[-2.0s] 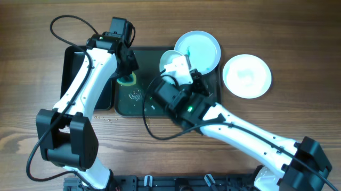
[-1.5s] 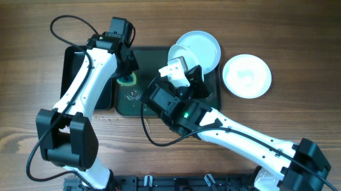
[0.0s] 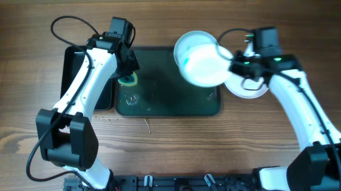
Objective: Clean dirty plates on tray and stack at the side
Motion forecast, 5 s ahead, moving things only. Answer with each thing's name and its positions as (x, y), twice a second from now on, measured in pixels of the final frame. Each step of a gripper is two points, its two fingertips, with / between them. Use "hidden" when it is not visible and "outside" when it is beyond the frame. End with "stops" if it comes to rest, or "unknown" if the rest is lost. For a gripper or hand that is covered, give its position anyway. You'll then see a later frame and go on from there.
white plate: (206, 65) (255, 68) (247, 76) stops
white plate: (197, 53) (197, 53) (197, 53) (197, 53) (196, 53) (193, 55) (188, 57) (178, 66) (166, 78) (159, 84) (157, 83)
robot's right gripper: (236, 66)/(236, 66) (279, 76)/(280, 76) (265, 80)/(271, 85) (220, 33)/(232, 35) (213, 46)/(220, 46) (213, 49)/(220, 50) (206, 53)/(210, 53) (205, 67)/(205, 67) (185, 82)/(185, 82) (179, 85)/(182, 85) (179, 84)/(180, 84)

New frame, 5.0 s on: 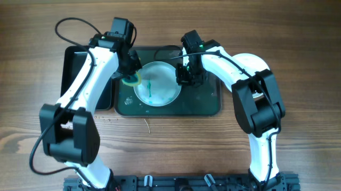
green and yellow sponge: (132, 79) (150, 92) (151, 92) (154, 89) (146, 90) (157, 83) (149, 87) (154, 91) (155, 91) (153, 90) (156, 85)
robot's left gripper: (131, 72)/(131, 72) (150, 86)/(150, 86) (152, 87)/(152, 87) (156, 83)/(157, 83) (141, 85)/(141, 85) (164, 79)/(164, 79) (145, 82)/(145, 82) (158, 87)/(158, 87) (150, 85)/(150, 85) (156, 85)/(156, 85) (156, 80)/(156, 80)

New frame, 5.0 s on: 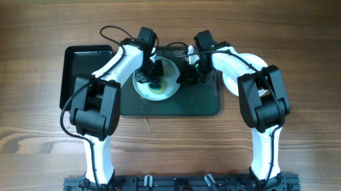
white plate: (157, 79) (155, 80) (158, 83) (177, 72) (193, 61) (199, 55) (210, 53) (230, 57) (250, 61) (250, 71) (247, 76)
green and yellow sponge: (156, 85) (140, 82) (137, 83) (133, 80) (130, 78) (130, 78) (130, 78) (130, 78) (130, 78) (128, 77) (104, 74)
robot's left gripper: (156, 80)/(156, 80) (137, 76)/(138, 76) (137, 76)/(137, 76) (128, 71)/(128, 71) (129, 71)/(129, 71) (129, 71)/(129, 71) (129, 71)/(129, 71) (129, 71)/(129, 71) (129, 71)/(130, 71) (130, 70)/(130, 70) (101, 61)/(102, 61)
robot's right gripper: (178, 82)/(178, 82) (177, 83)/(177, 83) (181, 85)/(181, 85) (208, 69)/(208, 69) (219, 59)/(219, 59) (220, 53)/(220, 53) (216, 56)/(216, 56) (227, 56)/(227, 56) (279, 69)/(279, 69) (268, 79)/(275, 85) (245, 66)/(256, 71)

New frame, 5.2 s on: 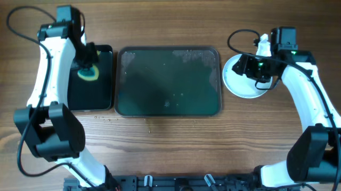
green and yellow sponge: (88, 73) (94, 86) (96, 87) (96, 84) stops
robot's left gripper: (89, 65)/(89, 65) (87, 83)/(102, 80) (65, 66)/(94, 59) (62, 63)/(91, 56) (62, 63)/(91, 56) (62, 63)/(92, 56) (62, 63)/(92, 56) (62, 63)/(92, 56) (60, 62)/(90, 54) (61, 68)/(94, 63) (87, 98)/(115, 98)
robot's right gripper: (233, 68)/(246, 73) (230, 71)/(245, 76) (240, 64)/(266, 68) (258, 80)/(289, 84) (266, 70)/(299, 75) (251, 91)/(279, 89) (241, 98)/(266, 96) stops

